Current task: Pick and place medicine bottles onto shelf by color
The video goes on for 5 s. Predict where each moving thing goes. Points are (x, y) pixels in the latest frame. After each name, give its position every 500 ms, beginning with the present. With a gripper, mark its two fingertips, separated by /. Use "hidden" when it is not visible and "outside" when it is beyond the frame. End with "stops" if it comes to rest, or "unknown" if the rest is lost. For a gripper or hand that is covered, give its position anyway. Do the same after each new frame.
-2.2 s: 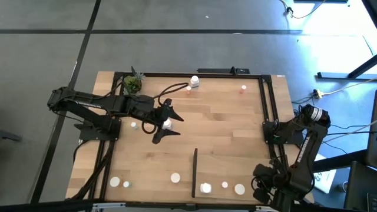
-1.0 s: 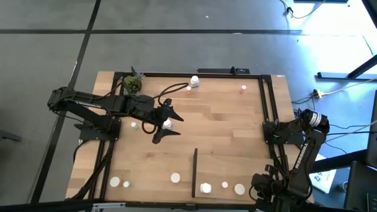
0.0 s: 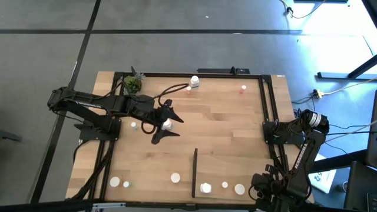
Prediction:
robot's left gripper: (183, 123)/(180, 136) (183, 126)/(179, 138) (183, 125)/(179, 137) (183, 125)/(179, 137) (183, 125)/(179, 137) (183, 125)/(179, 137) (183, 125)/(179, 137) (183, 125)/(179, 137) (183, 122)/(180, 134) (176, 120)/(173, 132) (167, 115)/(165, 126)
robot's right gripper: (257, 189)/(258, 183) (256, 191)/(258, 184) (258, 191)/(259, 184) (258, 191)/(260, 183) (258, 192)/(260, 183) (259, 191)/(261, 183) (259, 193)/(262, 184) (262, 193)/(265, 184) (253, 173)/(257, 164) (245, 150)/(249, 141) (242, 122)/(247, 114)

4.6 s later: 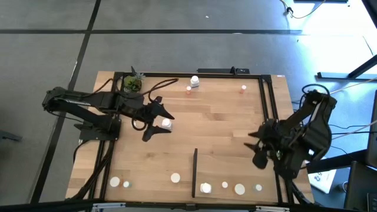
robot's left gripper: (173, 120)/(171, 132) (166, 114)/(164, 125) (167, 117)/(165, 127) (168, 119)/(166, 129) (168, 117)/(166, 127) (168, 118)/(166, 128) (168, 119)/(167, 129) (169, 119)/(168, 129) (170, 118)/(168, 128) (170, 124)/(169, 130) (169, 124)/(169, 130)
robot's right gripper: (244, 144)/(248, 135) (242, 116)/(248, 108) (238, 102)/(243, 94) (234, 95)/(239, 87) stops

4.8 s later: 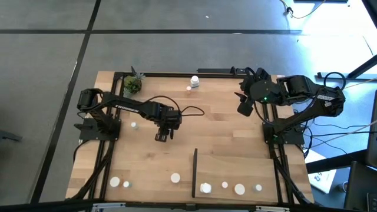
robot's left gripper: (170, 125)/(169, 131) (176, 115)/(176, 121) (186, 102)/(187, 108) (200, 106)/(200, 112) (200, 113)/(200, 118) (200, 114)/(200, 120) (200, 115)/(200, 120) (200, 117)/(200, 122) stops
robot's right gripper: (235, 93)/(239, 85) (235, 93)/(239, 85) (235, 93)/(239, 85) (235, 93)/(240, 84) (235, 93)/(240, 85) (234, 110)/(235, 101) stops

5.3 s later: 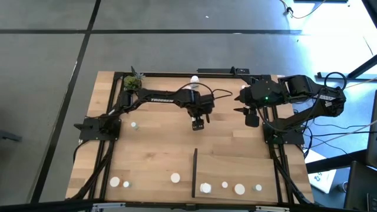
robot's left gripper: (199, 113)/(200, 123) (194, 103)/(196, 114) (187, 98)/(190, 109) (174, 94)/(179, 106) (168, 92)/(174, 104) (167, 92)/(172, 104) (167, 93)/(172, 105) (166, 98)/(171, 110) (164, 97)/(167, 110) (168, 96)/(171, 110) (170, 96)/(172, 109)
robot's right gripper: (234, 110)/(235, 101) (234, 110)/(234, 100) (233, 110)/(234, 100) (227, 108)/(227, 98) (216, 110)/(216, 100) (211, 109)/(211, 102) (206, 114)/(205, 104) (201, 119)/(199, 111) stops

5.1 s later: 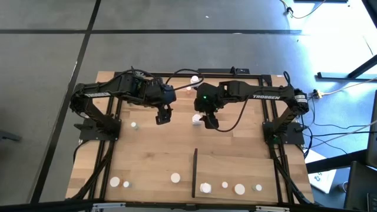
white medicine bottle: (197, 120) (197, 120) (197, 120) (197, 120) (197, 120) (197, 120) (196, 120) (197, 120) (199, 121) (203, 126) (208, 132)
robot's left gripper: (170, 96)/(172, 109) (169, 96)/(172, 109) (171, 96)/(174, 109) (172, 96)/(175, 109) (172, 96)/(175, 109) (172, 96)/(175, 109) (172, 96)/(174, 109) (172, 96)/(174, 109) (172, 96)/(174, 109) (173, 96)/(176, 109) (179, 105)/(180, 119)
robot's right gripper: (200, 120)/(199, 111) (199, 122)/(197, 108) (196, 122)/(195, 110) (197, 124)/(196, 113) (197, 125)/(195, 113) (196, 126)/(195, 115) (196, 124)/(195, 117) (197, 124)/(197, 118) (200, 126)/(200, 120) (205, 126)/(206, 119) (208, 135)/(210, 127)

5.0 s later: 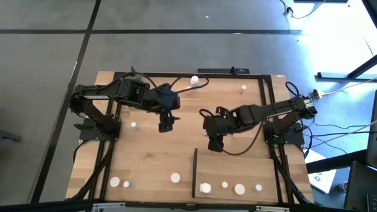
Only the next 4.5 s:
robot's left gripper: (179, 105)/(180, 119) (180, 120)/(181, 134) (178, 126)/(178, 141) (177, 127)/(177, 142) (176, 129)/(176, 145) (176, 130)/(176, 145) (176, 130)/(176, 145) (175, 135)/(174, 151) (173, 140)/(172, 156) (173, 140)/(172, 155)
robot's right gripper: (208, 135)/(210, 127) (207, 147)/(208, 139) (208, 162)/(210, 153) (207, 169)/(208, 161) (205, 172)/(206, 164) (205, 174)/(205, 166) (205, 175)/(206, 166) (205, 175)/(206, 165) (204, 173)/(205, 163) (202, 171)/(203, 160)

